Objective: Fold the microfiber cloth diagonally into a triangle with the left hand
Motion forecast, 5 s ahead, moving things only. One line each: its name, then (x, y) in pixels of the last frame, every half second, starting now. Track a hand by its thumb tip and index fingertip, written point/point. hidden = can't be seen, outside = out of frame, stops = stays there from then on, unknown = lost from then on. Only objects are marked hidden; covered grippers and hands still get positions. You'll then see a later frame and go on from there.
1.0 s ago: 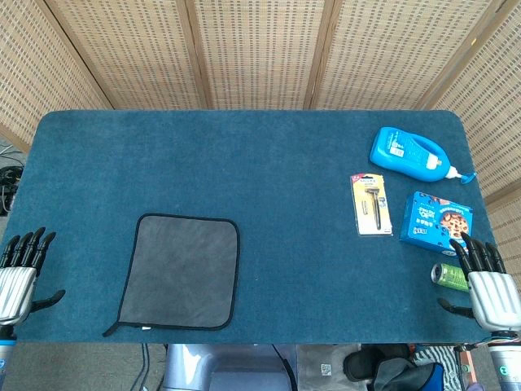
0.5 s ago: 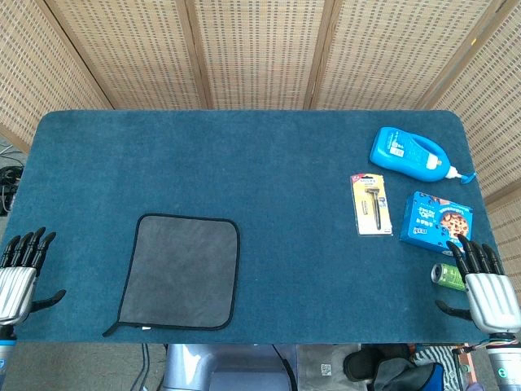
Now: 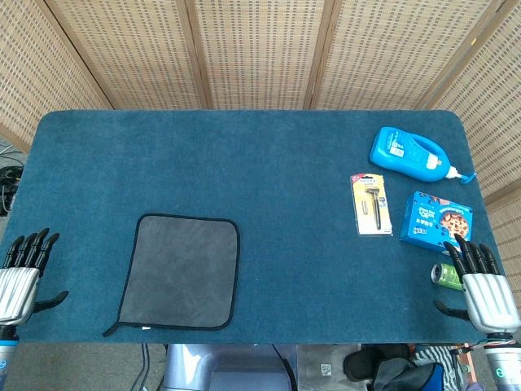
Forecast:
left robot hand: (68, 292)/(59, 234) (80, 296)/(73, 237) (95, 316)/(105, 276) (117, 325)/(122, 296) (119, 324)/(126, 298) (121, 324)/(132, 297) (122, 324)/(136, 297) (124, 323)/(137, 298) (127, 319)/(135, 302) (128, 311)/(131, 304) (126, 300)/(130, 292)
right robot hand: (434, 302)/(444, 243) (434, 302)/(444, 243) (433, 301)/(444, 243) (434, 300)/(447, 240) (436, 299)/(450, 240) (438, 298)/(452, 238) stops

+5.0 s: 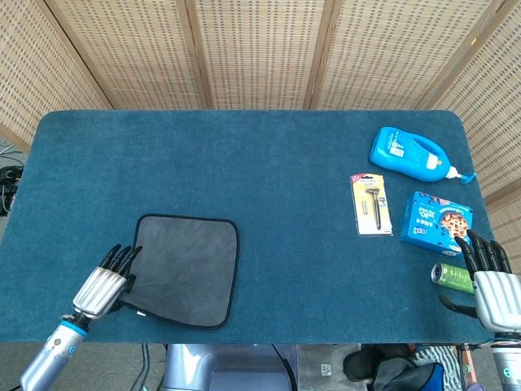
gray and green microfiber cloth: (182, 270) (189, 263) (197, 258) (201, 256) stops
left robot hand: (126, 299)/(129, 292) (144, 271)/(148, 263) (167, 250)/(172, 244) (195, 240)/(200, 233) (205, 244)/(210, 235) (202, 238)/(213, 220) (205, 234)/(226, 194) (169, 245)/(185, 199) (98, 282)/(105, 232) (85, 282)/(87, 233) (80, 281)/(79, 231)
right robot hand: (440, 296)/(455, 237) (441, 296)/(457, 237) (443, 296)/(460, 237) (444, 296)/(461, 238) (444, 296)/(461, 238) (444, 296)/(461, 237) (443, 295)/(461, 237) (443, 298)/(458, 240) (439, 302)/(449, 243) (435, 303)/(443, 243) (434, 303)/(444, 244)

